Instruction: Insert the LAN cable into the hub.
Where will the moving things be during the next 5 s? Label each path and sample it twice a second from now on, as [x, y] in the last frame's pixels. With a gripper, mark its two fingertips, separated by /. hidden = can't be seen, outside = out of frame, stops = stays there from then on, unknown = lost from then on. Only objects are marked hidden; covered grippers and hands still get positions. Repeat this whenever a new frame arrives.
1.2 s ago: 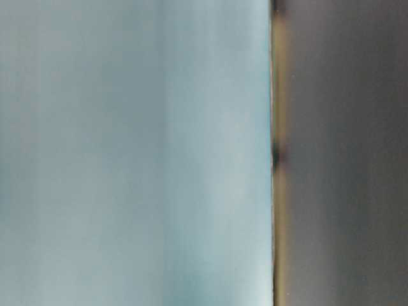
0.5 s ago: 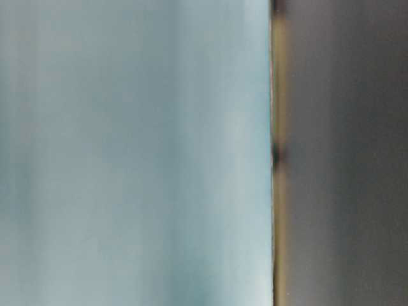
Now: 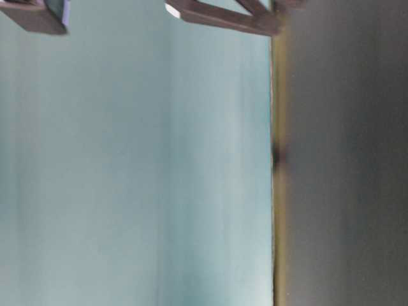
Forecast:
grey USB hub: hidden hidden hidden hidden hidden hidden [366, 249] [376, 252] [366, 248] [354, 242] [352, 241]
blue LAN cable: hidden hidden hidden hidden hidden hidden hidden hidden [394, 86] [390, 89] [382, 93]
left gripper: outside outside [376, 298]/[399, 305] [396, 280]/[404, 296] [400, 269]/[404, 288] [380, 268]/[395, 283] [361, 266]/[386, 278] [370, 271]/[395, 284] [359, 262]/[383, 274] [347, 251]/[369, 261] [346, 248]/[367, 258]
right gripper: [279, 30]/[305, 4] [319, 62]/[354, 40] [314, 71]/[346, 52] [314, 71]/[342, 54] [329, 75]/[351, 61] [368, 88]/[379, 75] [407, 101]/[407, 89] [407, 105]/[407, 100] [395, 111]/[407, 114] [380, 125]/[401, 128] [372, 135]/[391, 139]

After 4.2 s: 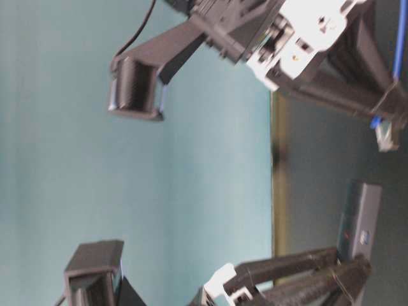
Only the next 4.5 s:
grey USB hub: [356, 244] [353, 242] [351, 240] [350, 238] [355, 233] [365, 231] [367, 230] [368, 229] [374, 234] [380, 240]
blue LAN cable: [394, 86] [387, 91] [379, 95] [375, 98] [386, 97] [391, 97] [394, 102] [395, 105] [392, 126] [395, 143]
left gripper: [348, 252]/[370, 263] [347, 249]/[368, 260] [345, 246]/[366, 257] [345, 243]/[365, 254] [351, 234]/[371, 245] [361, 228]/[384, 238] [363, 225]/[385, 236] [364, 222]/[386, 233] [367, 229]/[389, 240] [373, 239]/[395, 251]
right gripper: [385, 119]/[406, 122] [377, 130]/[397, 133] [368, 140]/[387, 143] [363, 147]/[383, 150] [371, 148]/[390, 151] [378, 148]/[397, 151] [381, 147]/[400, 150] [383, 147]/[402, 149] [398, 128]/[407, 121] [407, 85]/[407, 72]

